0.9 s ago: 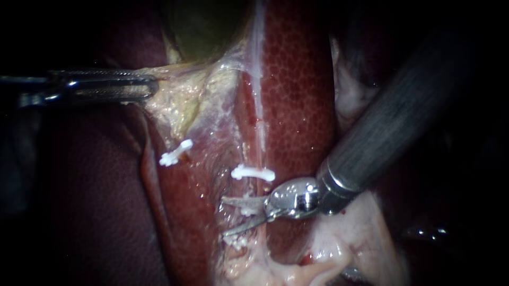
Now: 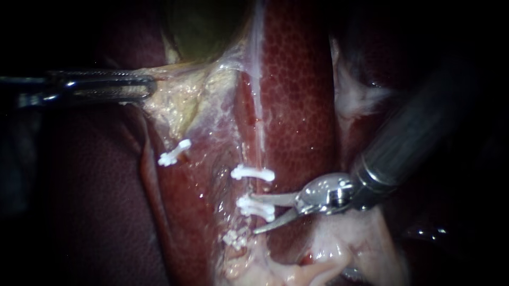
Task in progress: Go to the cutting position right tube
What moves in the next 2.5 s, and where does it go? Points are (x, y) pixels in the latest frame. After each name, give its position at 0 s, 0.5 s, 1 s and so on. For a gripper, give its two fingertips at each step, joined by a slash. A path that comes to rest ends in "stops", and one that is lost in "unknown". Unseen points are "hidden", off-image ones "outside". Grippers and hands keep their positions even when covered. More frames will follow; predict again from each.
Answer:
right gripper: (249, 196)/(254, 232) (246, 191)/(249, 225) (243, 186)/(244, 219) (239, 180)/(239, 212) (231, 181)/(230, 212) (223, 182)/(221, 213)

